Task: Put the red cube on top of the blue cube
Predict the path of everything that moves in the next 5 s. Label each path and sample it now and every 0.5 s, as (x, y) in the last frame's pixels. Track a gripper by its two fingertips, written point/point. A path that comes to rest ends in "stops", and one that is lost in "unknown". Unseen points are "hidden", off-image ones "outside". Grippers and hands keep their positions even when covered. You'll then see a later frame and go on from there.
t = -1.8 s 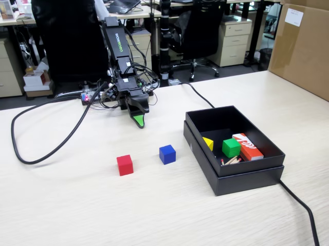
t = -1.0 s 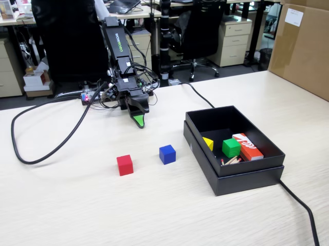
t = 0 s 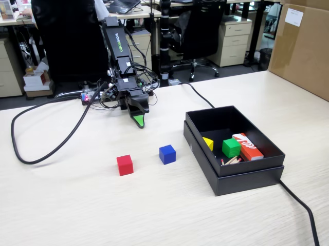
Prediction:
black robot gripper: (143, 126)/(141, 128) (143, 126)/(141, 128) (142, 126)/(141, 128) (137, 125)/(136, 125) (132, 124)/(132, 122) (123, 135)/(123, 131) (120, 156)/(121, 150) (126, 167)/(124, 159) (128, 171)/(125, 163) (128, 174)/(125, 164) (126, 174)/(124, 165)

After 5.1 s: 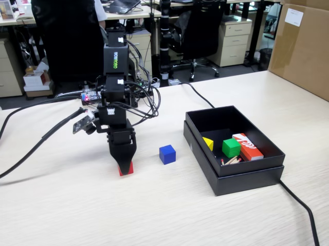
red cube: (125, 166) (130, 146) (141, 134) (161, 134) (169, 139) (169, 141) (168, 142) stops
black robot gripper: (125, 174)/(124, 165) (129, 156)/(128, 147) (141, 144)/(139, 136) (162, 143)/(158, 135) (171, 148)/(166, 140) (170, 150)/(166, 142) (169, 150)/(165, 143) (169, 150)/(164, 143) (171, 152)/(164, 144) (163, 140)/(156, 135) (153, 124)/(147, 122)

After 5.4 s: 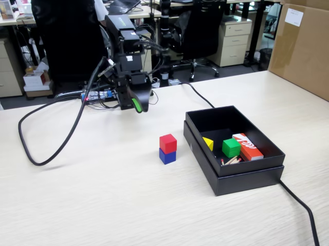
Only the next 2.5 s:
black robot gripper: (145, 111)/(140, 112) (143, 120)/(139, 121) (140, 126)/(139, 129) stops

